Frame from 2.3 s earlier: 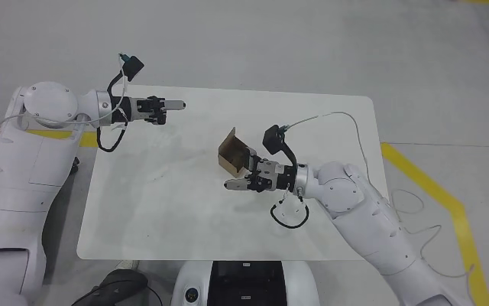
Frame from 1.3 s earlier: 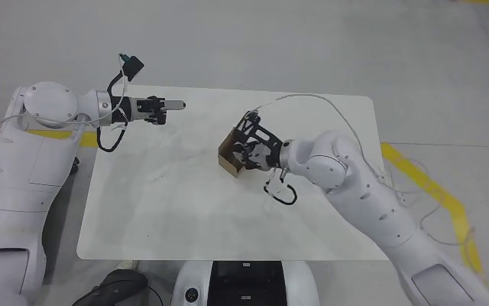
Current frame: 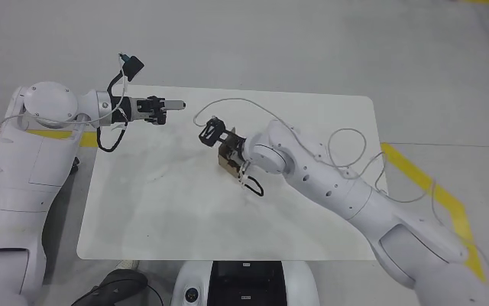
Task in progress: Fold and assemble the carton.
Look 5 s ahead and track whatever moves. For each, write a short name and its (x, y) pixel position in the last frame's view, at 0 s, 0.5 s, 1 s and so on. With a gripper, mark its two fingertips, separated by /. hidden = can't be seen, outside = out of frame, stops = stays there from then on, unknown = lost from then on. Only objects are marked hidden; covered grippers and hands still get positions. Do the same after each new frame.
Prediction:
small brown cardboard carton: (234, 154) (230, 158) (226, 163) (223, 166) (221, 165) (219, 164) (220, 168) (221, 171) (224, 179) (225, 183) (224, 186)
robot's right gripper: (228, 156)/(228, 155) (230, 153)/(230, 153) (228, 168)/(228, 167) (212, 167)/(212, 166) (208, 164)/(208, 164) (207, 139)/(208, 139) (220, 140)/(220, 139) (225, 146)/(225, 146) (231, 163)/(231, 163) (241, 179)/(241, 178) (244, 173)/(244, 173)

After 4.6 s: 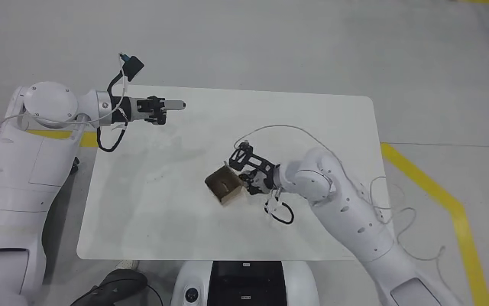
small brown cardboard carton: (225, 184) (224, 187) (224, 187) (224, 187) (226, 188) (226, 189) (228, 190) (227, 192) (227, 193) stops
robot's left gripper: (165, 115)/(184, 104) (165, 115)/(184, 104) (165, 115)/(184, 104) (165, 115)/(184, 104) (155, 116)/(174, 103) (151, 122)/(167, 110) stops
robot's right gripper: (240, 183)/(240, 183) (241, 167)/(242, 166) (205, 178)/(205, 177) (207, 187)/(207, 186) (214, 189)/(214, 188) (219, 190)/(218, 190) (221, 192)/(221, 191) (219, 191)/(219, 191) (216, 189)/(216, 189) (216, 192)/(216, 191) (225, 197)/(225, 197)

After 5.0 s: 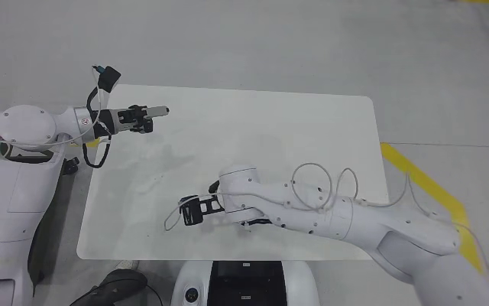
small brown cardboard carton: (228, 196) (230, 197) hidden hidden hidden hidden (220, 172) (219, 156) (221, 154) (221, 153) (220, 151)
robot's left gripper: (151, 122)/(167, 110) (151, 122)/(167, 110) (151, 122)/(167, 110) (151, 122)/(167, 110) (151, 122)/(167, 110) (151, 122)/(167, 110) (158, 130)/(171, 115) (165, 145)/(175, 110) (171, 145)/(180, 108) (177, 149)/(188, 109) (195, 155)/(209, 112)
robot's right gripper: (225, 197)/(225, 197) (227, 198)/(227, 197) (229, 197)/(229, 196) (231, 201)/(231, 201) (227, 197)/(226, 197) (226, 191)/(226, 191) (213, 168)/(213, 168) (218, 158)/(218, 158) (218, 153)/(218, 153) (216, 150)/(216, 150) (214, 148)/(214, 148)

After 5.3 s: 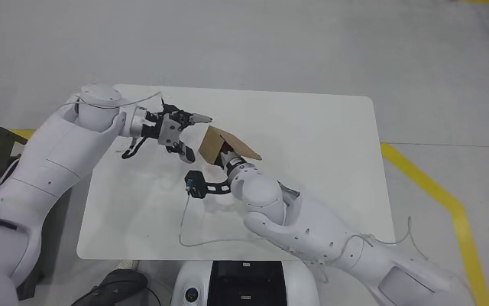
small brown cardboard carton: (222, 147) (220, 144) (222, 145) (223, 153) (229, 150) (236, 144) (238, 144) (232, 149) (222, 156) (219, 159) (219, 160)
robot's left gripper: (194, 160)/(211, 117) (197, 166)/(219, 126) (185, 127)/(199, 94) (174, 106)/(197, 111) (177, 99)/(206, 128) (175, 98)/(206, 130) (185, 118)/(200, 163) (200, 129)/(203, 178) (207, 128)/(210, 176) (207, 132)/(207, 179) (210, 135)/(209, 183)
robot's right gripper: (217, 144)/(217, 144) (214, 142)/(214, 142) (217, 143)/(217, 142) (218, 154)/(218, 154) (221, 155)/(221, 154) (228, 147)/(228, 147) (233, 144)/(233, 144) (223, 156)/(223, 156) (214, 162)/(214, 162) (214, 164)/(214, 163) (213, 168)/(213, 168)

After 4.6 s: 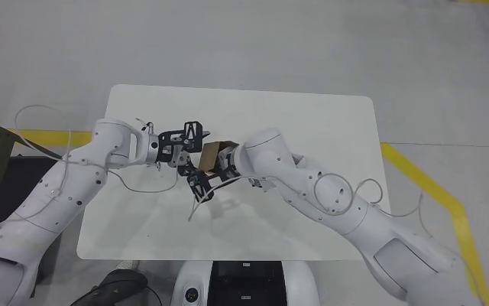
small brown cardboard carton: (219, 159) (219, 160) (220, 160) (221, 159) (222, 157) (223, 155) (228, 148) (229, 145) (234, 140) (241, 150) (243, 155)
robot's left gripper: (207, 132)/(207, 180) (210, 135)/(208, 184) (213, 137)/(210, 184) (213, 136)/(209, 183) (213, 148)/(210, 179) (214, 139)/(213, 170) (216, 134)/(216, 164) (215, 133)/(216, 163) (219, 129)/(223, 160) (219, 121)/(226, 159) (220, 114)/(230, 157)
robot's right gripper: (214, 165)/(213, 165) (213, 169)/(213, 169) (214, 170)/(214, 169) (215, 169)/(215, 169) (215, 170)/(215, 170) (218, 162)/(217, 162) (225, 153)/(225, 152) (232, 147)/(232, 147) (237, 149)/(237, 144) (258, 164)/(262, 137) (261, 187)/(277, 133)

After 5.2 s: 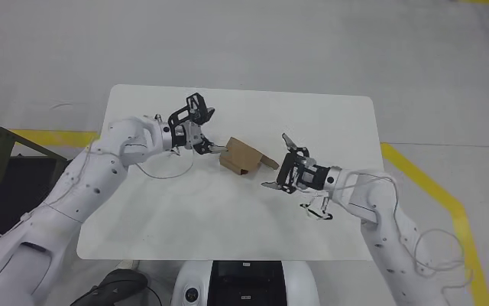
small brown cardboard carton: (243, 156) (243, 156) (242, 156) (238, 158) (241, 161) (241, 165) (234, 166) (223, 169) stops
robot's left gripper: (212, 111)/(227, 152) (179, 118)/(197, 156) (170, 122)/(189, 163) (166, 119)/(185, 162) (166, 119)/(185, 162) (166, 119)/(185, 162) (166, 119)/(185, 162) (166, 119)/(185, 162) (166, 119)/(185, 162) (166, 119)/(185, 162) (173, 121)/(193, 163)
robot's right gripper: (261, 188)/(280, 138) (263, 186)/(282, 146) (263, 170)/(272, 152) (263, 157)/(263, 157) (266, 159)/(266, 159) (262, 155)/(262, 155) (252, 162)/(250, 158) (238, 181)/(224, 143) (221, 188)/(216, 134) (228, 185)/(241, 133) (227, 192)/(242, 143)

